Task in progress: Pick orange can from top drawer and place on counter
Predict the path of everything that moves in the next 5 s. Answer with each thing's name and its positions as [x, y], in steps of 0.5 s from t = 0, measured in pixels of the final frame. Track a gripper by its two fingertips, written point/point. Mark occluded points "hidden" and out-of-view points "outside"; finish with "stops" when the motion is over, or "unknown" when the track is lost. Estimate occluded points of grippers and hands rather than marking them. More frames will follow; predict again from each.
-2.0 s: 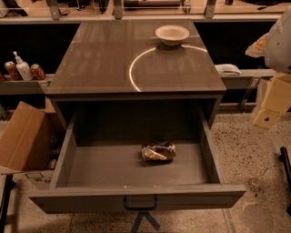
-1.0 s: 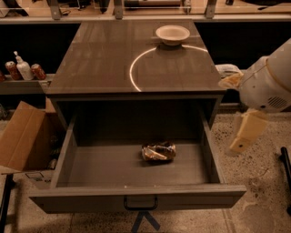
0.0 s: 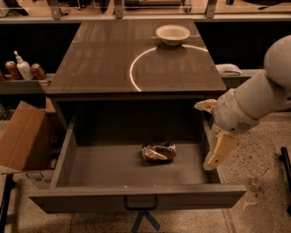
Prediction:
orange can: [158, 152] [158, 152] [158, 152] [158, 152] [158, 152] [158, 152] [158, 152] [158, 151] [158, 149] [161, 143] [165, 134]
robot gripper: [195, 106]/[206, 168] [186, 112]/[199, 168] [178, 116]/[192, 170] [171, 120]/[184, 171] [164, 124]/[176, 173] [158, 126]/[169, 173] [152, 131]/[161, 171] [149, 141]/[154, 163] [150, 140]/[154, 161] [152, 134]/[157, 156] [156, 124]/[162, 147]

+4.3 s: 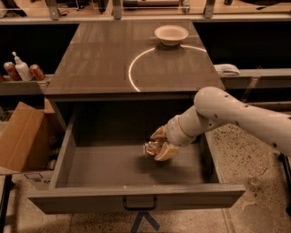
orange can: [160, 147] [164, 137] [168, 127] [171, 115] [174, 96] [176, 76] [176, 67] [173, 62] [171, 62] [169, 63] [167, 65]
robot gripper: [151, 137]/[156, 159] [155, 127]/[160, 150] [159, 117]/[165, 140] [163, 103]/[169, 128] [166, 83]/[170, 109] [168, 63]/[172, 90] [168, 54]/[170, 79] [166, 49]/[167, 73] [164, 46]/[165, 70] [163, 44]/[163, 69] [161, 41]/[162, 67]

